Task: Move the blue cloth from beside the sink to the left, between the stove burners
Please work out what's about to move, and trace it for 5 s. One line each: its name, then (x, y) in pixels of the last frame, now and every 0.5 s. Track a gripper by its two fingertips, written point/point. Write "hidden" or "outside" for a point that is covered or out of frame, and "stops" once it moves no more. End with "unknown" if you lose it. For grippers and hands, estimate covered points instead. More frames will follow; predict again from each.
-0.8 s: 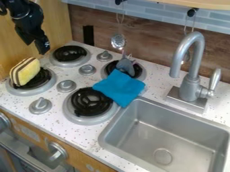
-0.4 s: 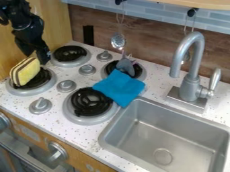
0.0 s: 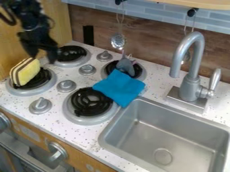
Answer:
blue cloth: (119, 88) (119, 88) (119, 88) (119, 88) (119, 88) (114, 86) (92, 81) (84, 79) (75, 72) (70, 69) (73, 67)
black robot gripper: (33, 57)/(52, 64) (80, 62)/(98, 69) (96, 73)/(114, 81) (109, 85)/(126, 93) (111, 87)/(127, 96) (106, 83)/(120, 92) (82, 78)/(99, 84) (69, 76)/(85, 82) (59, 71)/(76, 75) (55, 69)/(71, 71) (57, 65)/(73, 65)

